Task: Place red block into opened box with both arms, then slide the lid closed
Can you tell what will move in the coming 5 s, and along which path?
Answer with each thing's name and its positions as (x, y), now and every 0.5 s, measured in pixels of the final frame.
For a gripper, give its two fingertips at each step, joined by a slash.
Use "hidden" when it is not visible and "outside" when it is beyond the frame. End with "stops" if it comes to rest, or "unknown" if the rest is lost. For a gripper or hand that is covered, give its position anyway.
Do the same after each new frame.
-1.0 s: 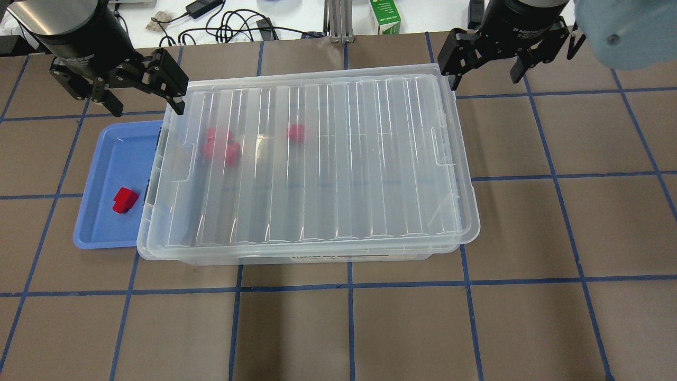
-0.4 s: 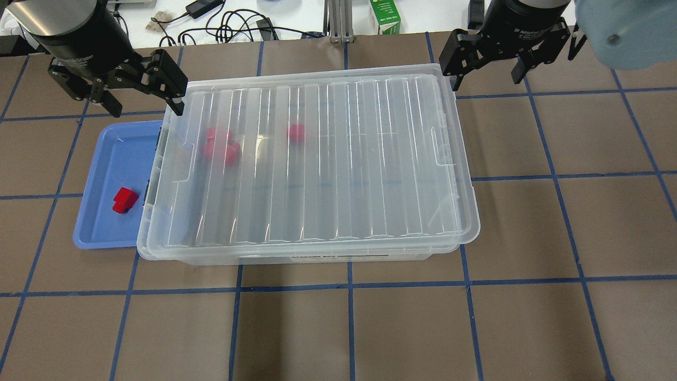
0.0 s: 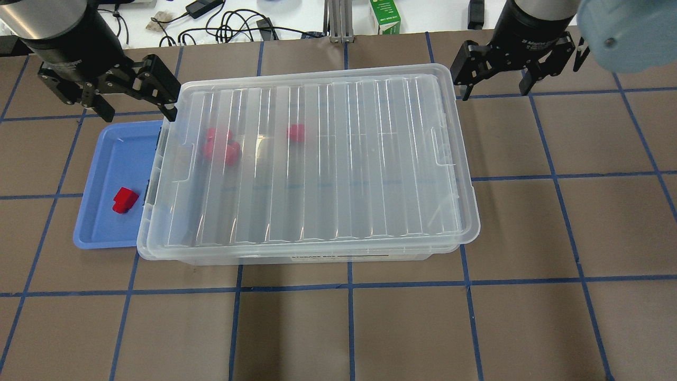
red block: (125, 200) (125, 200) (125, 200) (125, 200) (124, 199) (117, 193) (111, 183) (111, 158) (129, 142) (184, 155) (210, 185)
clear plastic lid: (309, 159) (309, 159) (310, 159) (334, 155) (369, 151) (384, 150) (398, 149) (406, 149) (411, 148) stops
robot's left gripper: (114, 118)/(171, 117) (57, 132)/(105, 137) (57, 162)/(91, 170) (81, 183)/(112, 191) (108, 194)/(136, 203) (121, 197)/(138, 202) (107, 179)/(118, 182) (98, 143)/(111, 146) (131, 140)/(145, 142) (185, 152)/(200, 153) (211, 185)/(225, 186)
robot's right gripper: (465, 95)/(519, 91) (451, 137)/(495, 134) (449, 140)/(492, 138) (470, 134)/(513, 132) (510, 129)/(555, 128) (528, 126)/(575, 126) (540, 127)/(587, 127) (552, 128)/(600, 129) (554, 127)/(603, 127) (571, 98)/(626, 99) (551, 84)/(612, 86)

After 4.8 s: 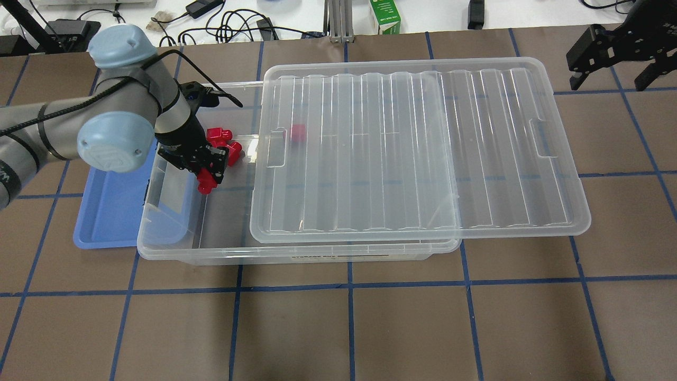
red block: (206, 181) (215, 193) (235, 207) (240, 211) stops
clear plastic lid: (411, 148) (411, 148) (411, 148) (411, 148) (411, 148) (411, 148) (392, 148) (357, 150) (327, 151) (323, 151) (319, 151)
robot's left gripper: (204, 177)/(219, 178) (217, 193)/(230, 194) (213, 194)/(235, 195) (194, 168)/(230, 171) (160, 126)/(206, 127) (133, 110)/(186, 111) stops
robot's right gripper: (574, 85)/(634, 87) (487, 91)/(546, 94) (464, 96)/(522, 98) (484, 91)/(541, 90) (588, 110)/(642, 107) (588, 152)/(637, 152) (551, 155)/(595, 158) (506, 155)/(548, 156) (476, 152)/(519, 151) (466, 147)/(508, 144) (479, 98)/(527, 95)

